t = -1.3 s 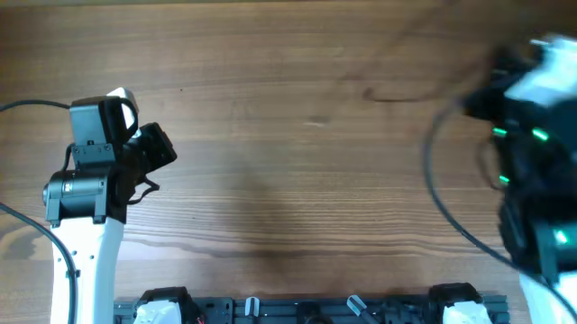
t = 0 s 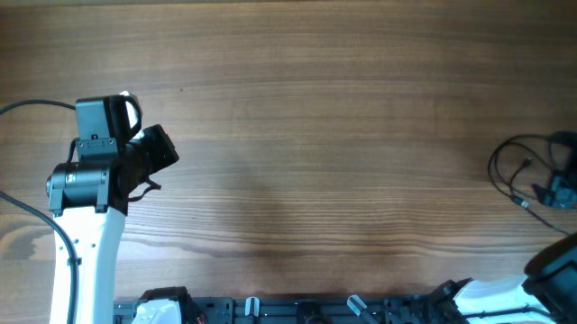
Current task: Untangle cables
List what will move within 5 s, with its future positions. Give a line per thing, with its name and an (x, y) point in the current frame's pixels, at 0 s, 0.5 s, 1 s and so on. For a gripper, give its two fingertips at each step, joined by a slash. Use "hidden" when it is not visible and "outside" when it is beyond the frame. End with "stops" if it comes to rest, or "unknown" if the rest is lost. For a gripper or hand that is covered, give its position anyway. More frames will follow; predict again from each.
black cable: (528, 176) (530, 176) (537, 175) hidden hidden (561, 184) stops
robot's left gripper: (158, 148)/(167, 143) (158, 151)/(168, 146) (159, 150)/(167, 146) (159, 150)/(167, 146) (158, 148)/(167, 144) (155, 150)/(161, 148) (139, 201)/(147, 198) stops
robot's right gripper: (550, 141)/(537, 185) (477, 151)/(478, 151) (480, 160)/(480, 161) (538, 182)/(538, 182) (475, 148)/(479, 154) (456, 133)/(485, 134) (445, 172)/(482, 146) (397, 248)/(437, 202) outside/(465, 322) (423, 221)/(494, 184) (454, 244)/(545, 225)

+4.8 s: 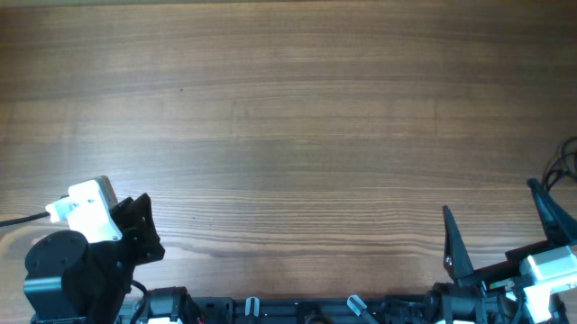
robot's left gripper: (136, 198)/(148, 195) (136, 198)/(147, 196) (136, 197)/(147, 194) (131, 232)/(139, 230) (125, 289)/(169, 277) (158, 160)/(203, 168) (155, 171)/(199, 168) stops
robot's right gripper: (447, 204)/(529, 178) (455, 200)/(547, 186) (417, 165)/(467, 158) (414, 167)/(460, 163) stops

